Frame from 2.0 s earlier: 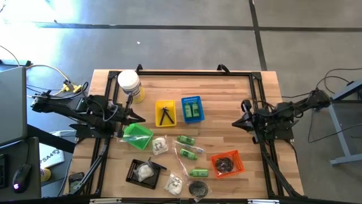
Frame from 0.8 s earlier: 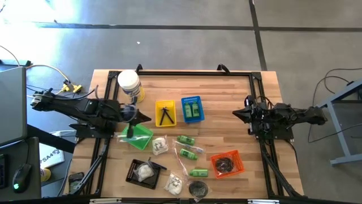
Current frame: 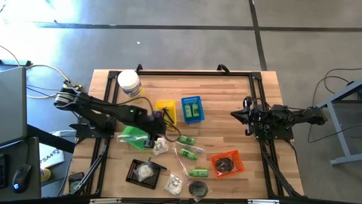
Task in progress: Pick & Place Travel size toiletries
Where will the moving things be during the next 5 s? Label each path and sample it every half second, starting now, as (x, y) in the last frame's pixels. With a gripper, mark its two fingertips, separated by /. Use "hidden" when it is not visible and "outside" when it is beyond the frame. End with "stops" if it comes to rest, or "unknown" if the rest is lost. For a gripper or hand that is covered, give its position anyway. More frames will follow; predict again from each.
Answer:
bag of white floss picks: (160, 146) (160, 146) (160, 146) hidden hidden hidden hidden hidden (140, 174) hidden hidden
robot's left gripper: (163, 131)/(161, 137) (169, 138)/(165, 145) (170, 143)/(166, 150) (168, 144)/(165, 148) (168, 147)/(167, 148) (159, 168)/(159, 169) (156, 176)/(156, 176) (150, 170)/(150, 171) (150, 171)/(149, 177) (148, 168)/(145, 180) (150, 154)/(146, 166)

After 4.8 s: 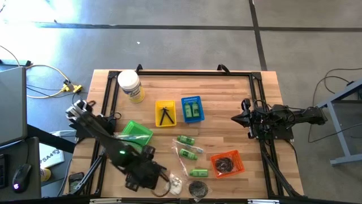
robot's left gripper: (151, 164)/(145, 176) (147, 144)/(145, 153) (151, 123)/(151, 123) (146, 129)/(146, 129) (143, 128)/(143, 128) (143, 128)/(143, 128) (143, 127)/(143, 127) stops
robot's right gripper: (232, 118)/(232, 118) (232, 118)/(232, 118) (232, 118)/(232, 118) (231, 119)/(231, 119) (231, 119)/(231, 119) (230, 119)/(230, 119) (227, 118)/(227, 118) (225, 118)/(225, 118) (221, 118)/(221, 118) (213, 119)/(213, 119) (204, 122)/(204, 122)

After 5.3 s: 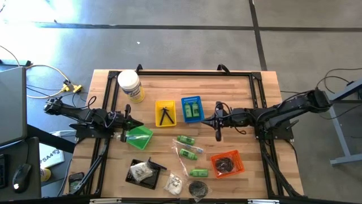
bag of black hair ties: (199, 189) (199, 189) (199, 189) (199, 189) (199, 189) (199, 189) (198, 188) (197, 186) (198, 184) (209, 175) (219, 167)
robot's right gripper: (201, 121)/(201, 121) (201, 125)/(201, 125) (199, 133)/(199, 133) (198, 153)/(198, 153) (195, 176)/(194, 173) (194, 190)/(190, 184) (194, 186)/(192, 180) (196, 182)/(194, 177) (195, 180)/(195, 179) (195, 181)/(195, 181) (215, 165)/(215, 165)

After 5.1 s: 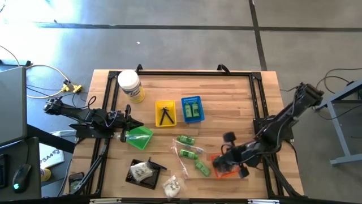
robot's right gripper: (220, 161)/(220, 161) (227, 152)/(227, 152) (225, 155)/(225, 155) (226, 161)/(225, 158) (227, 152)/(226, 149) (237, 128)/(237, 128) (231, 122)/(231, 122) (228, 120)/(228, 120) (227, 119)/(227, 119) (226, 119)/(226, 119) (227, 111)/(227, 111)

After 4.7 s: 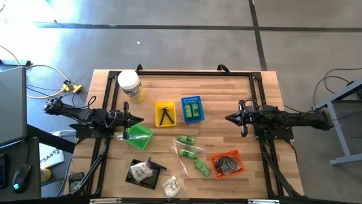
small green bottle: (203, 168) (203, 168) (203, 168) (203, 168) (203, 168) (203, 168) (203, 168) (197, 143) (191, 118) (188, 104) (191, 106)
robot's right gripper: (225, 118)/(225, 118) (225, 110)/(225, 110) (206, 123)/(206, 123) (195, 152)/(196, 148) (198, 167)/(201, 160) (198, 171)/(201, 165) (197, 170)/(198, 165) (189, 170)/(190, 165) (179, 131)/(180, 126) (184, 102)/(187, 98) (186, 105)/(189, 102)

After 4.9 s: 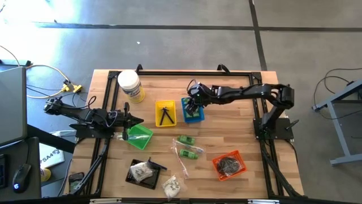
robot's left gripper: (144, 122)/(144, 122) (144, 122)/(144, 122) (144, 122)/(144, 122) (144, 122)/(144, 122) (144, 121)/(144, 121) (144, 121)/(144, 121) (144, 121)/(144, 121) (144, 121)/(144, 121) (145, 120)/(145, 120) (163, 126)/(163, 126) (168, 146)/(167, 151)
robot's right gripper: (186, 104)/(188, 101) (187, 108)/(190, 104) (186, 107)/(190, 101) (224, 98)/(224, 97) (241, 104)/(241, 104) (236, 118)/(236, 118) (228, 126)/(228, 126) stops

